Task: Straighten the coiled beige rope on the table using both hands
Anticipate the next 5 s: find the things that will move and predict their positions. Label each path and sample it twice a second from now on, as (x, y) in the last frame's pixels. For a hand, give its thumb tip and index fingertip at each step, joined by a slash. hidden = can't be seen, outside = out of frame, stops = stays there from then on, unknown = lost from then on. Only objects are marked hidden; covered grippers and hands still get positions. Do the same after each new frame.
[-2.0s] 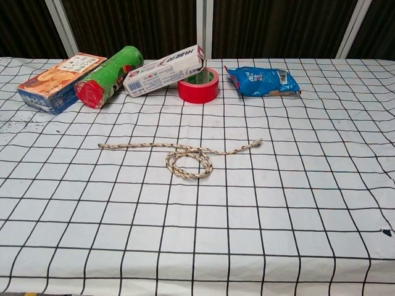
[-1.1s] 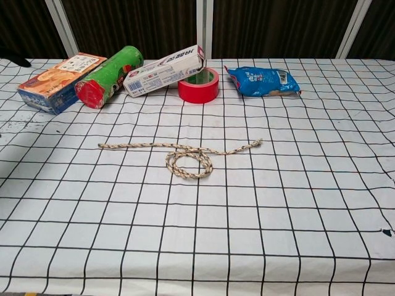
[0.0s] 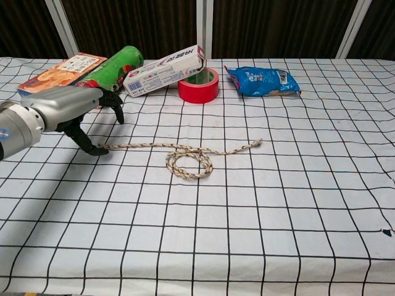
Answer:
left robot hand: (109, 152)/(122, 123) (120, 152)/(129, 132) (117, 152)/(121, 140) (117, 150)/(117, 144) (117, 147)/(116, 143) (117, 145)/(115, 141) (115, 144)/(113, 140) (114, 142)/(112, 138) (111, 140)/(109, 136) (108, 136)/(106, 132) (108, 135)/(107, 131)
right robot hand: outside outside outside outside outside outside outside (321, 152)/(291, 104) (283, 151)/(260, 121) (270, 150)/(250, 127) (266, 145)/(250, 127)

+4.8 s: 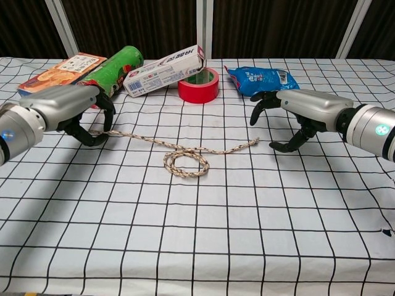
beige braided rope: (180, 155) (180, 154) (180, 154) (180, 155) (181, 154) (181, 152) (185, 150) (195, 153) (202, 154) (203, 143) (204, 142)
left robot hand: (108, 135)/(106, 131) (109, 135)/(107, 131) (110, 134)/(108, 131) (108, 134)/(106, 131) (107, 133)/(105, 130) (103, 130)/(100, 126) (88, 124)/(86, 120) (66, 120)/(64, 116) (40, 115)/(37, 111) (22, 119)/(19, 115) (20, 129)/(17, 126)
right robot hand: (269, 144)/(252, 125) (261, 147)/(246, 132) (255, 149)/(244, 139) (252, 150)/(247, 146) (255, 148)/(251, 146) (261, 143)/(258, 141) (287, 139)/(285, 136) (342, 141)/(339, 138) (383, 143)/(382, 139) outside outside

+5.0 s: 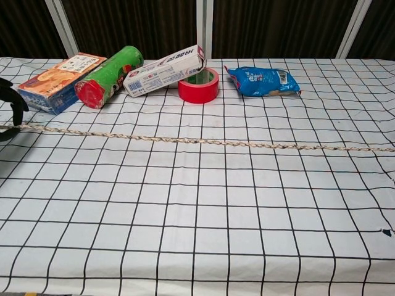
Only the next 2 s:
beige braided rope: (204, 142) (204, 151) (207, 154) stops
left robot hand: (20, 129)/(17, 126) (25, 137)/(22, 133) (28, 144)/(29, 136) (25, 139)/(32, 117) outside

